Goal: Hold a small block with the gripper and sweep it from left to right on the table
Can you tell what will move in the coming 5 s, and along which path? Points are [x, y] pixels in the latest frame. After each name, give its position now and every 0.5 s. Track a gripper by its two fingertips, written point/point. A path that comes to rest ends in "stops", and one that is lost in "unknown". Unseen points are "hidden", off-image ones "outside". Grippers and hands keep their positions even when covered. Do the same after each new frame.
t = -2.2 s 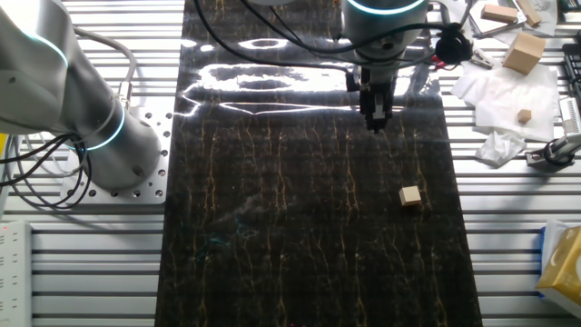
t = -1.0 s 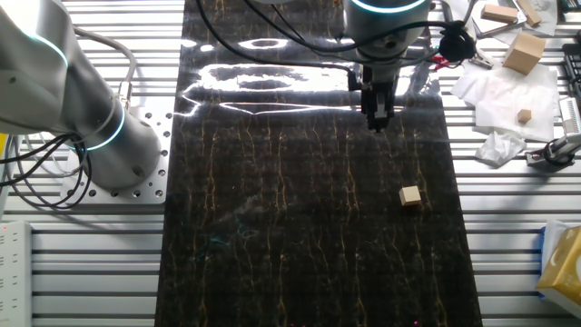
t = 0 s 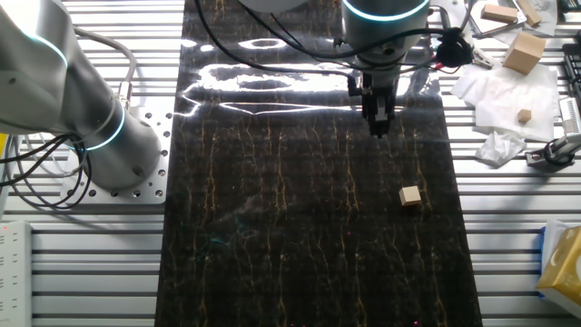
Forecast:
gripper: [373, 110]/[376, 128] [375, 103]/[378, 131] [376, 103]/[379, 131] [379, 110]/[382, 138] [386, 116]/[390, 144] [393, 125]/[398, 154] [398, 131]/[403, 160] [401, 132]/[406, 161] [403, 139]/[406, 159] [404, 140]/[407, 159] [407, 139]/[411, 158]

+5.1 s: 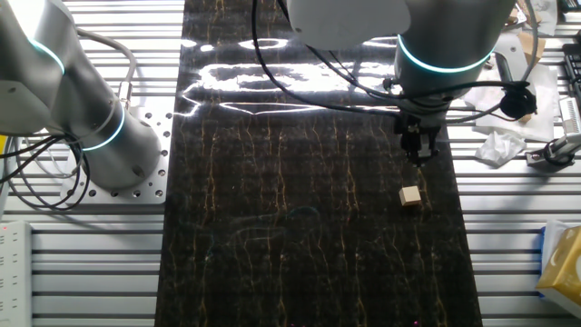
gripper: [407, 139]/[411, 158] [412, 138]/[415, 157] [415, 140]/[419, 159] [415, 144]/[419, 163] [415, 145]/[418, 164] [415, 145]/[418, 164] [414, 148]/[417, 167] [415, 151]/[417, 170] [415, 155]/[418, 174] stops

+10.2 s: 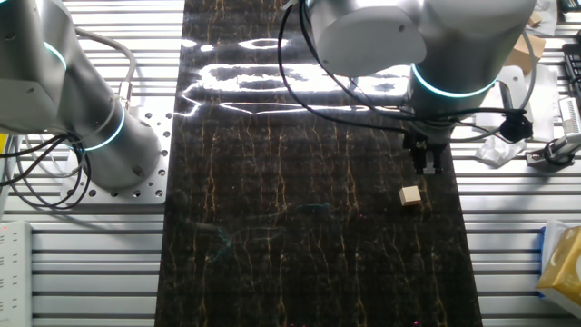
gripper: [416, 164]/[416, 164] [416, 163]/[416, 165] [415, 155]/[417, 172] [414, 145]/[419, 181] [414, 144]/[420, 181] [414, 144]/[420, 181] [414, 143]/[420, 181] [413, 144]/[419, 182] [415, 157]/[421, 188] [423, 166]/[428, 194] [423, 172]/[429, 200]

